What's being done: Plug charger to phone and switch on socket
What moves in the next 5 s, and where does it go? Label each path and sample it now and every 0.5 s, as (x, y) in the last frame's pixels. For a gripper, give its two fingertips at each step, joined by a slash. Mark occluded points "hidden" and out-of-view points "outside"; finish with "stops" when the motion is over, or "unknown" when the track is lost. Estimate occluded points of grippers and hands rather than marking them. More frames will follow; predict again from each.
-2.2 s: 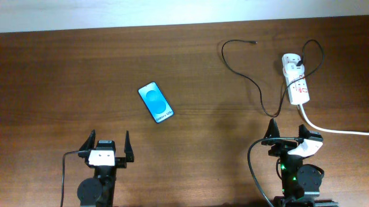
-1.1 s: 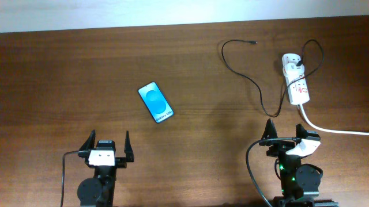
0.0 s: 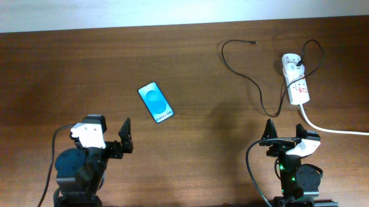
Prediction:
robot's left gripper: (94, 120)/(126, 120) (104, 120)/(133, 120) (140, 106)/(162, 105) (137, 103)/(162, 94) (138, 104)/(160, 89) (144, 105)/(166, 93) (144, 105)/(166, 93) (144, 109)/(166, 98) (145, 110)/(166, 98) (148, 109)/(164, 99) (151, 114)/(167, 105)

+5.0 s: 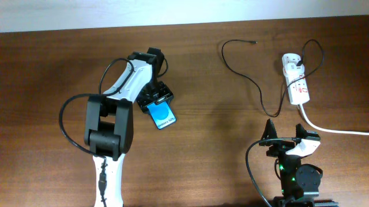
blue-screen smartphone: (159, 108) (165, 104) (171, 99) (175, 97) (176, 96) (177, 94) (180, 94) (183, 93) (187, 94) (186, 94) (190, 90)
robot's left gripper: (151, 114)/(167, 105) (155, 107)/(173, 99) (162, 101)/(180, 92) (170, 102)/(187, 90) (170, 100)/(187, 89) (170, 99)/(187, 88) (175, 98)/(191, 86) (177, 97)/(193, 85) (183, 98)/(199, 87) (181, 99)/(197, 87) (174, 90)/(192, 74)
robot's right gripper: (270, 121)/(297, 125) (264, 122)/(291, 124) (240, 136)/(246, 135) (217, 144)/(223, 150) (185, 105)/(200, 106) (183, 102)/(196, 107) (185, 92)/(194, 97) (184, 94)/(192, 98) (188, 95)/(191, 97) (188, 97)/(189, 97) (184, 95)/(184, 95)

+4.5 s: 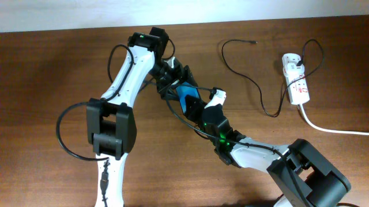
blue-screen smartphone: (186, 94) (191, 89) (195, 85) (190, 95) (183, 107) (176, 118) (172, 117) (171, 115) (155, 107) (157, 107) (161, 109)
robot's left gripper: (180, 99)/(197, 87) (175, 88)/(193, 73) (101, 63)/(125, 49) (92, 121)/(113, 104) (150, 131)/(154, 109) (162, 125)/(165, 109) (165, 115)/(166, 110) (166, 113)/(166, 111) (148, 106)/(148, 105) (161, 104)/(161, 104) (161, 105)/(162, 104)
robot's right gripper: (187, 97)/(188, 97) (184, 95)/(184, 95) (195, 84)/(195, 84) (198, 105)/(198, 105) (184, 121)/(184, 121) (177, 121)/(177, 122) (172, 120)/(172, 120) (173, 112)/(172, 130) (197, 103)/(210, 118) (218, 48)/(242, 55) (219, 57)/(227, 60)

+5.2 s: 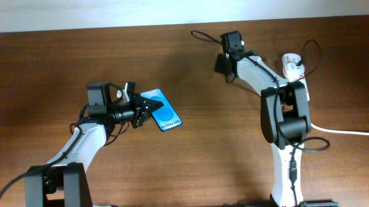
blue-screen smartphone: (161, 110) (161, 110) (161, 110) (162, 106) (162, 102) (163, 98) (166, 92) (170, 88) stops
black charger cable: (273, 79) (266, 89) (264, 88) (266, 90) (268, 93) (268, 96) (262, 103) (256, 109) stops
robot's left gripper: (162, 105)/(162, 105) (161, 106)/(162, 105) (162, 106)/(162, 105) (162, 106)/(162, 105) (162, 106)/(162, 105) (164, 94)/(164, 94) (171, 83)/(171, 82) (170, 81)/(170, 81) (175, 82)/(175, 82) stops
robot's right gripper: (224, 67)/(225, 67) (202, 105)/(225, 100) (208, 80)/(221, 89) (207, 80)/(212, 84) (211, 79)/(211, 79) (221, 111)/(221, 111) (194, 142)/(194, 142) (187, 136)/(187, 136) stops

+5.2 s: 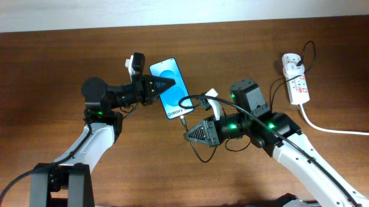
blue-screen smartphone: (171, 89) (171, 89) (172, 90) (175, 93) (179, 97) (177, 91) (177, 90) (199, 99) (195, 110) (189, 112) (192, 114)
black charger cable: (255, 109) (255, 109) (255, 110) (255, 110) (256, 112) (257, 111) (258, 111) (263, 113) (257, 115) stops
robot's left gripper: (174, 83)/(174, 82) (174, 84)/(174, 84) (174, 84)/(174, 84) (177, 86)/(177, 85) (182, 89)/(182, 89) (180, 87)/(180, 87) (177, 84)/(177, 84) (201, 94)/(201, 94) (197, 106)/(198, 105) (191, 109)/(192, 109) (193, 111)/(203, 107)
robot's right gripper: (186, 136)/(186, 136) (186, 136)/(186, 136) (186, 136)/(186, 136) (183, 134)/(184, 133) (193, 146)/(217, 131) (191, 128)/(192, 127) (182, 127)/(187, 124) (218, 143)/(248, 125) (225, 141)/(257, 125) (201, 134)/(233, 120) (202, 133)/(234, 122)

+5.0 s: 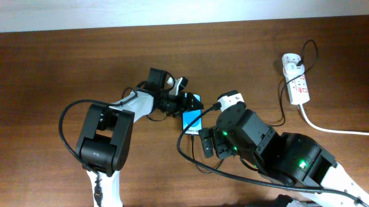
robot's left gripper: (193, 111)/(203, 107) (179, 112)/(197, 107) (173, 103)/(195, 99) (116, 53)/(150, 53) (48, 94)/(93, 85) (20, 122)/(70, 107) (22, 127)/(71, 112) (23, 133)/(72, 119) (24, 136)/(73, 123) (24, 136)/(73, 123) (25, 143)/(74, 130)
robot's right gripper: (202, 133)/(234, 122) (200, 129)/(233, 122) (205, 115)/(221, 113) (307, 90)/(307, 90) (301, 74)/(301, 74) (304, 74)/(304, 74) (304, 74)/(304, 74) (300, 77)/(300, 77) (305, 73)/(305, 73) (300, 77)/(300, 77) (335, 64)/(335, 64)

